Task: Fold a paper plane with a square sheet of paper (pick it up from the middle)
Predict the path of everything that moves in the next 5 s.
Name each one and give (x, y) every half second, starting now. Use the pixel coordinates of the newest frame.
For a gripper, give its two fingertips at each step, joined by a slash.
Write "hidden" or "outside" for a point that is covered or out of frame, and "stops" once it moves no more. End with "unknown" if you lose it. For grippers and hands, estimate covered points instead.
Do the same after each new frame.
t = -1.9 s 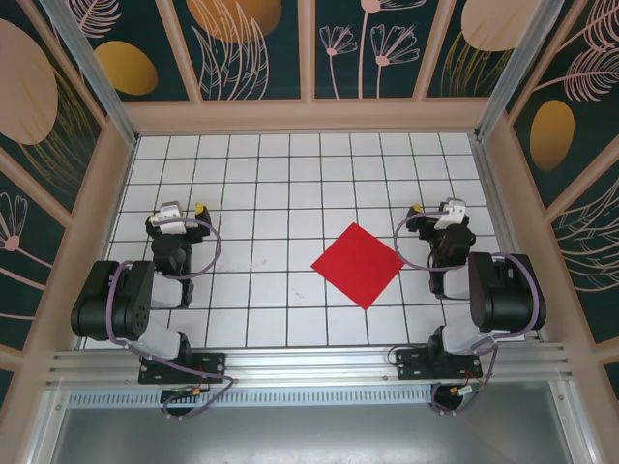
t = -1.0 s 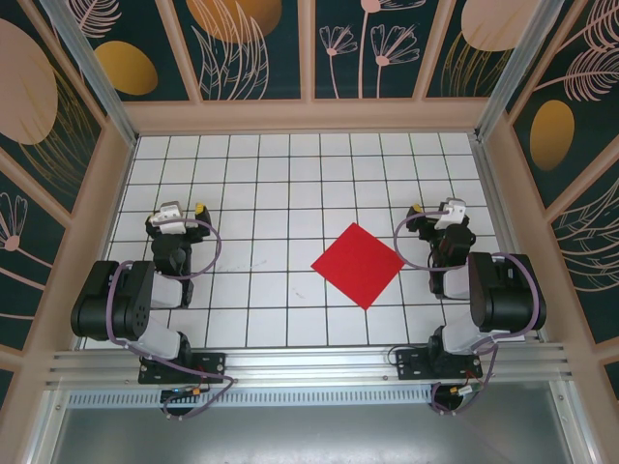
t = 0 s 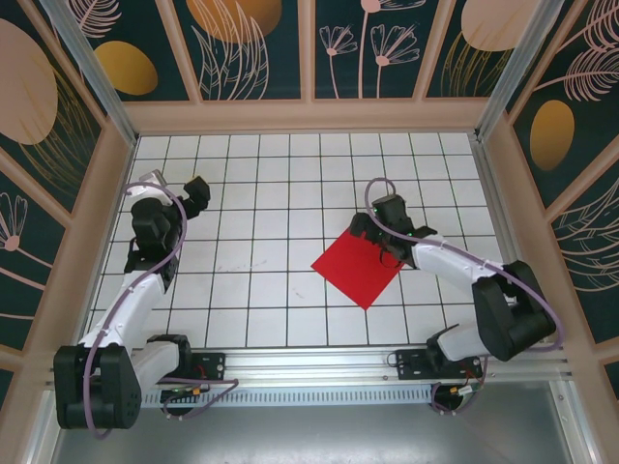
red square paper sheet: (359, 265) (357, 264) (336, 249) (322, 238) (331, 243) (335, 245) (335, 245) (334, 244) (333, 244) (291, 239) (301, 241)
robot's left gripper: (168, 191)/(197, 178) (177, 202)/(205, 189) (178, 203)/(206, 190) (177, 203)/(204, 190) (176, 203)/(204, 190) (176, 204)/(204, 191) (177, 205)/(205, 192) (177, 206)/(205, 192) (178, 207)/(206, 193) (196, 207)/(217, 197) (239, 227)/(254, 218)
robot's right gripper: (359, 224)/(388, 235) (335, 229)/(362, 240) (289, 214)/(315, 215) (267, 240)/(285, 238) (275, 260)/(294, 257) (298, 247)/(329, 246) (318, 242)/(350, 243) (315, 241)/(345, 241) (322, 240)/(338, 240) (288, 236)/(294, 237) (299, 242)/(305, 244)

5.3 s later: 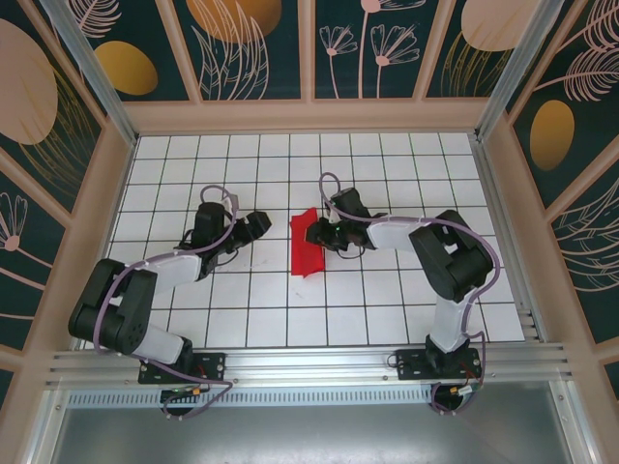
robot's left gripper: (254, 228)/(269, 220) (268, 231)/(282, 223) (288, 228)/(291, 225) (298, 228)/(298, 227) (297, 230)/(297, 230) (298, 225)/(298, 224) (291, 217)/(297, 214) (274, 212)/(283, 208) (276, 214)/(285, 210) (279, 218)/(288, 215) (288, 221)/(294, 219)

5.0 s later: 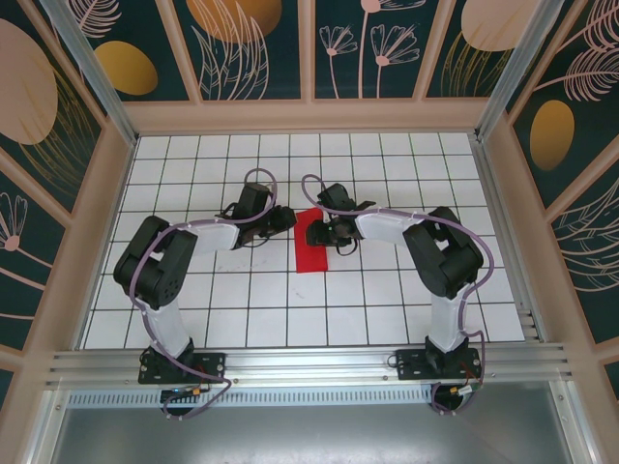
robot's left gripper: (288, 221)/(294, 219) (297, 224)/(300, 222) (298, 227)/(301, 225) stops
robot's right gripper: (311, 241)/(326, 241) (311, 241)/(326, 241) (311, 241)/(326, 241) (312, 242)/(326, 241) (312, 242)/(326, 242) (311, 242)/(326, 242) (309, 237)/(326, 238) (305, 229)/(313, 230) (312, 247)/(317, 248) (317, 255)/(321, 256) (322, 267)/(326, 267)

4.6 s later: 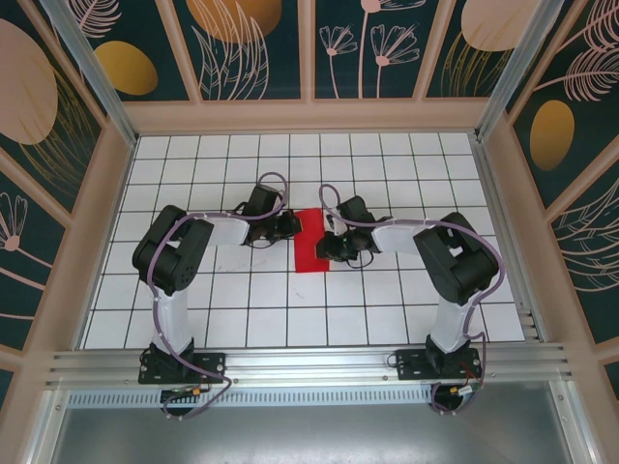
red square paper sheet: (310, 241) (310, 241) (310, 241) (311, 240) (311, 240) (310, 241) (309, 240) (308, 240) (305, 242) (299, 246) (293, 250)
robot's right gripper: (317, 255)/(321, 256) (322, 267)/(326, 268) (316, 230)/(320, 231) (321, 233)/(323, 234) (316, 218)/(319, 219) (317, 217)/(320, 218) (318, 212)/(321, 213) (318, 214)/(320, 215) (320, 240)/(322, 241) (308, 253)/(310, 253) (306, 251)/(309, 252)

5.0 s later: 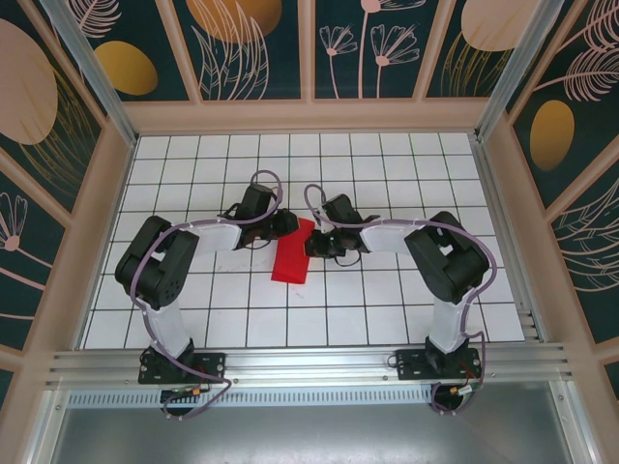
robot's left gripper: (292, 225)/(296, 224) (291, 227)/(293, 227) (291, 233)/(293, 232) (307, 249)/(309, 249) (305, 270)/(306, 269) (304, 268)/(306, 267) (291, 256)/(296, 255) (287, 262)/(289, 261) stops
robot's right gripper: (306, 252)/(309, 252) (305, 238)/(308, 239) (307, 237)/(309, 238) (307, 237)/(309, 238) (307, 237)/(309, 237) (307, 236)/(309, 237) (302, 236)/(305, 236) (300, 263)/(301, 263) (300, 270)/(301, 270) (301, 271)/(302, 272) (303, 277)/(304, 277)

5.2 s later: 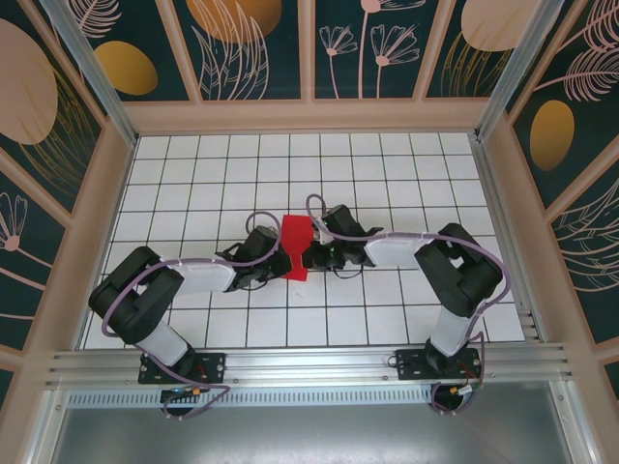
robot's left gripper: (286, 265)/(288, 264) (287, 264)/(290, 263) (301, 259)/(305, 257) (306, 257)/(307, 257) (303, 261)/(303, 261) (303, 267)/(303, 267) stops

